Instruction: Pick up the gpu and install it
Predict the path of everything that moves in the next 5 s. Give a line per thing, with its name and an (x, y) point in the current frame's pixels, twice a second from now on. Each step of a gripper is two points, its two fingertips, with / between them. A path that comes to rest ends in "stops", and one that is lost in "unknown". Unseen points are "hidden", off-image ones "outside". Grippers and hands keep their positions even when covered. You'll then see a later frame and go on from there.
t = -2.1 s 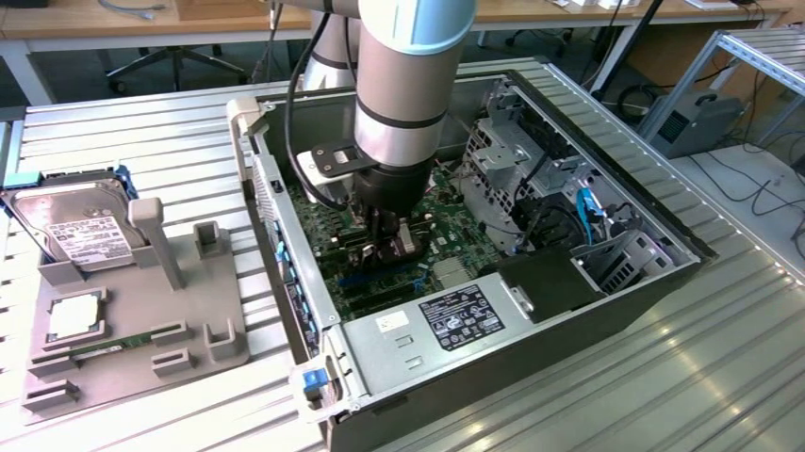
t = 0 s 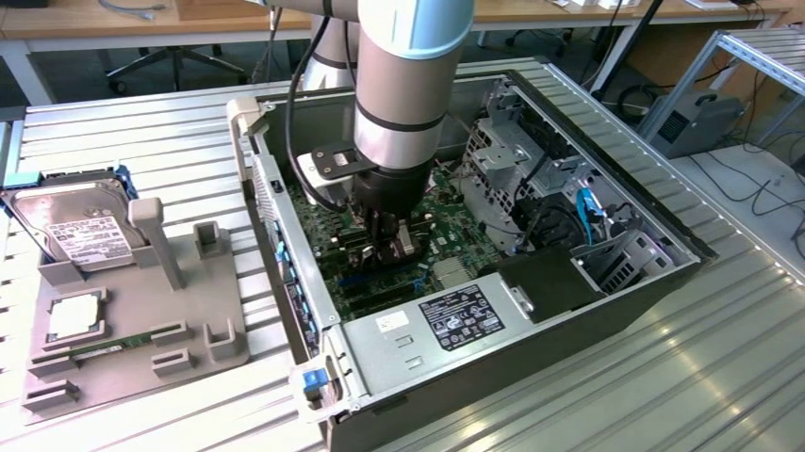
gripper: (376, 255)/(381, 266) (378, 254)/(383, 265) (379, 254)/(384, 265) (378, 252)/(386, 267) (377, 249)/(387, 268) (378, 241)/(387, 260) (378, 228)/(388, 247) (379, 224)/(385, 235) (386, 229)/(386, 229) (398, 228)/(398, 228) (404, 226)/(405, 227)

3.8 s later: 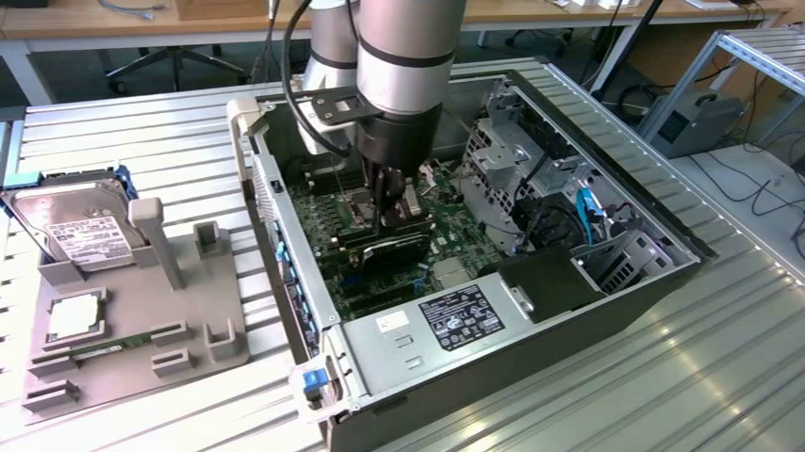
gripper: (382, 226)/(385, 232) (392, 229)/(392, 229) (403, 226)/(403, 227) (404, 226)/(405, 226) (404, 226)/(405, 226) (403, 227)/(403, 227) (394, 232)/(394, 232) (377, 240)/(377, 240) (364, 245)/(364, 245) (357, 250)/(357, 251) (354, 256)/(354, 257)

